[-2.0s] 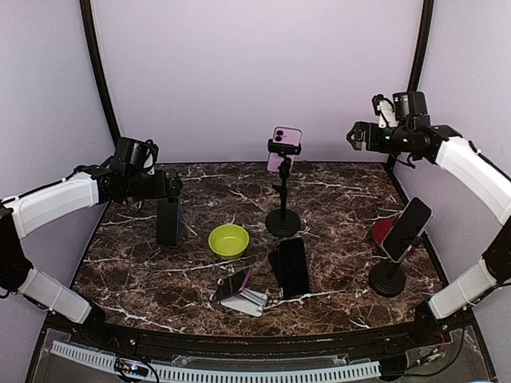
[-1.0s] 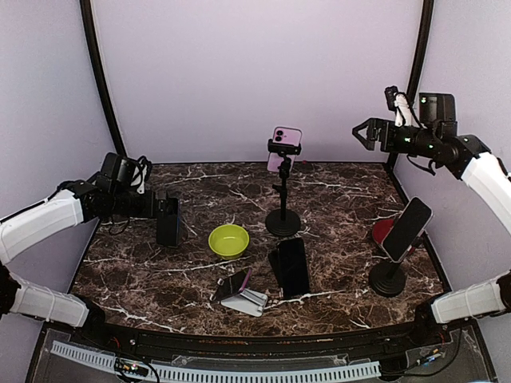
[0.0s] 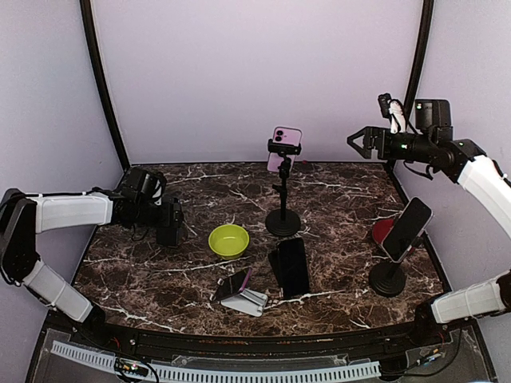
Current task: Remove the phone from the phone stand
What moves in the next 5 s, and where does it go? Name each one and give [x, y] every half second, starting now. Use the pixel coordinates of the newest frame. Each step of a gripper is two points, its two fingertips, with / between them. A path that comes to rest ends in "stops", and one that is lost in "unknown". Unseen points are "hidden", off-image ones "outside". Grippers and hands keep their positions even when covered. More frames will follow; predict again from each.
black phone with blue edge: [168, 222] [168, 222] [168, 211] [158, 186] [134, 205] [137, 222] [143, 221] stops
robot's left gripper: [157, 218]/[183, 218] [160, 218]/[181, 218] [158, 206]/[180, 206] [146, 181]/[169, 181] [123, 202]/[144, 200] [127, 219]/[147, 218] [134, 217]/[154, 217] [135, 222]/[154, 222] [135, 221]/[156, 221] [131, 220]/[157, 221] [125, 187]/[151, 185]

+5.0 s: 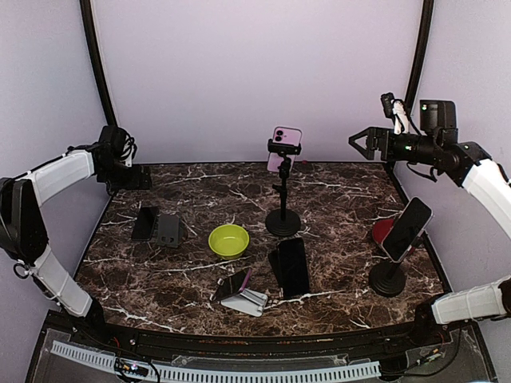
small dark grey phone stand: [169, 230] [169, 230] [169, 230] [169, 230] [169, 230] [169, 229] [170, 215] [173, 175] [155, 171] [155, 177] [154, 179]
robot's left gripper: [125, 186]/[151, 184] [137, 180]/[164, 182] [141, 218]/[169, 218] [149, 228]/[176, 228] [156, 231]/[181, 232] [160, 233]/[179, 233] [160, 219]/[180, 220] [164, 177]/[183, 179] [147, 179]/[165, 179] [146, 182]/[163, 183] [146, 184]/[163, 185]

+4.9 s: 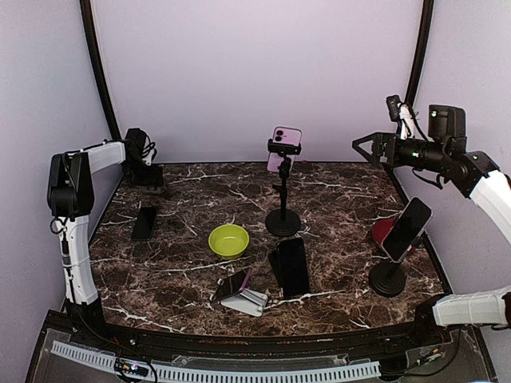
robot's left gripper: [146, 184]/[163, 184] [147, 188]/[163, 188] [144, 186]/[166, 187] [142, 175]/[164, 175] [159, 167]/[182, 172] [185, 183]/[199, 200] [207, 210]/[205, 239] [231, 246]/[220, 280] [242, 262]/[230, 294] [243, 266]/[231, 299] [246, 268]/[233, 300]

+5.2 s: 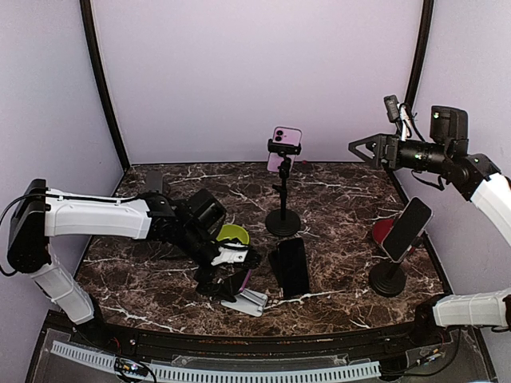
phone with purple edge: [233, 285] [233, 284] [230, 279] [228, 253] [219, 221] [203, 201] [191, 197] [185, 206] [183, 219] [181, 223] [182, 224]
robot's left gripper: [247, 269]/[234, 301] [246, 275]/[235, 302] [245, 273]/[234, 298] [245, 246]/[236, 276] [225, 199]/[231, 222] [202, 185]/[217, 198] [186, 184]/[206, 188] [176, 198]/[197, 199] [173, 212]/[194, 214] [172, 215]/[193, 217] [173, 217]/[194, 220]
robot's right gripper: [350, 147]/[366, 145] [349, 147]/[365, 146] [349, 147]/[365, 146] [348, 148]/[364, 146] [348, 148]/[364, 146] [347, 149]/[363, 147] [347, 149]/[363, 147] [347, 152]/[362, 150] [346, 156]/[362, 154] stops

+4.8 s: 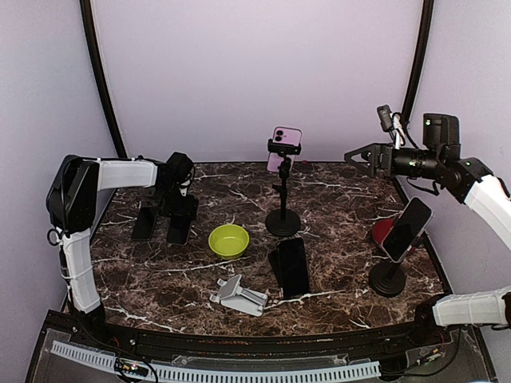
robot's left gripper: [173, 216]/[194, 218] [174, 218]/[194, 221] [171, 217]/[196, 220] [170, 211]/[196, 215] [168, 178]/[194, 184] [186, 184]/[202, 204] [217, 218]/[216, 253] [234, 265]/[223, 299] [240, 271]/[228, 304] [246, 272]/[234, 304] [246, 277]/[235, 304]

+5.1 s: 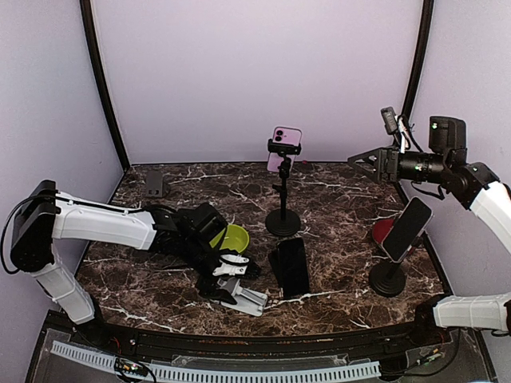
white folding phone stand: [240, 297] [237, 290] [232, 260] [214, 209] [198, 186] [193, 180] [192, 184] stops
robot's left gripper: [245, 278]/[235, 303] [242, 275]/[234, 299] [231, 240]/[229, 269] [198, 185]/[211, 204] [182, 172]/[202, 177] [179, 168]/[197, 167] [180, 176]/[198, 175] [180, 176]/[198, 175] [181, 178]/[198, 177] [179, 173]/[203, 172] [172, 152]/[198, 150]

